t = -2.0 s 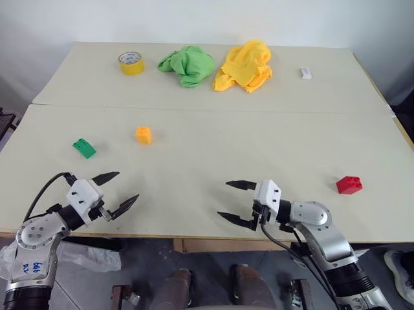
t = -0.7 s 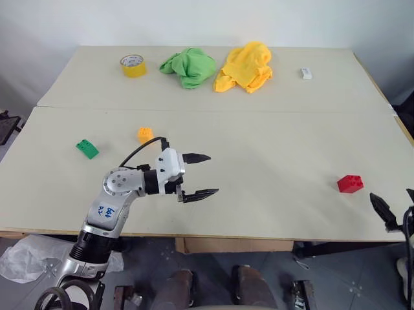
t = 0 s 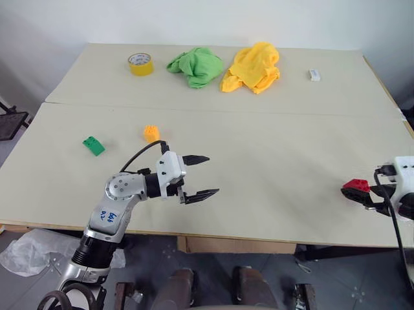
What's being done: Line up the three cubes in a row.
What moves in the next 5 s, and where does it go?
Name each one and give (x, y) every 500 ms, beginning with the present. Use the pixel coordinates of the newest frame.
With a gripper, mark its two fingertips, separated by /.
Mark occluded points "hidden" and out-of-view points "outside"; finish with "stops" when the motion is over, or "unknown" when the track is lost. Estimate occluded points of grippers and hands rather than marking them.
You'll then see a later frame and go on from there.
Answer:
red toy block: (356, 187) (341, 180) (253, 162) (250, 177) (249, 178) (250, 178) (251, 178) (248, 178) stops
green toy block: (94, 146) (89, 148) (90, 146) (87, 147) (85, 148) (85, 148) (89, 147) (85, 149) (87, 148) hidden (81, 147)
left gripper: (210, 159)/(220, 189) (191, 158)/(204, 186) (186, 163)/(199, 191) (178, 163)/(193, 190) (162, 165)/(180, 190) (19, 226)/(59, 220) (35, 169)/(70, 166) (55, 137)/(87, 131) (59, 149)/(87, 132) (69, 157)/(94, 138) (74, 149)/(85, 145)
right gripper: (359, 185)/(341, 189) (341, 175)/(327, 183) (249, 154)/(245, 170) (248, 169)/(243, 186) (237, 152)/(240, 181) (240, 147)/(234, 178) (257, 147)/(250, 178) (248, 152)/(241, 183) (246, 152)/(239, 183) (246, 158)/(239, 188) (252, 154)/(245, 185)

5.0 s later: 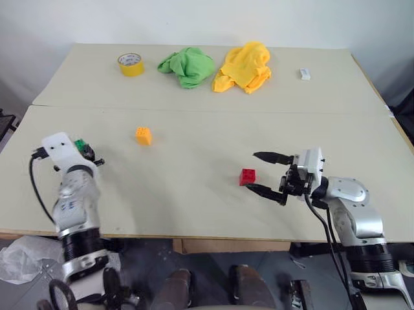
green toy block: (81, 147) (149, 135) (215, 174) stops
orange toy block: (144, 136) (149, 134) (150, 134) (150, 134) (146, 135) (150, 134) (149, 135) (148, 137) (153, 145) (182, 175) (183, 174)
left gripper: (74, 149)/(85, 145) (144, 127)/(155, 137) (217, 166)/(218, 181) (207, 159)/(210, 179) (144, 139)/(160, 161) (68, 181)/(99, 185) (108, 145)/(135, 148) (138, 135)/(159, 137) (154, 139)/(164, 152) (183, 168)/(188, 184) (188, 163)/(188, 187)
right gripper: (252, 154)/(245, 185) (283, 157)/(270, 184) (298, 174)/(284, 201) (295, 170)/(280, 198) (276, 154)/(263, 182) (267, 144)/(253, 173) (263, 151)/(252, 181) (262, 154)/(251, 183) (265, 160)/(252, 188) (270, 165)/(256, 192) (275, 170)/(260, 196)

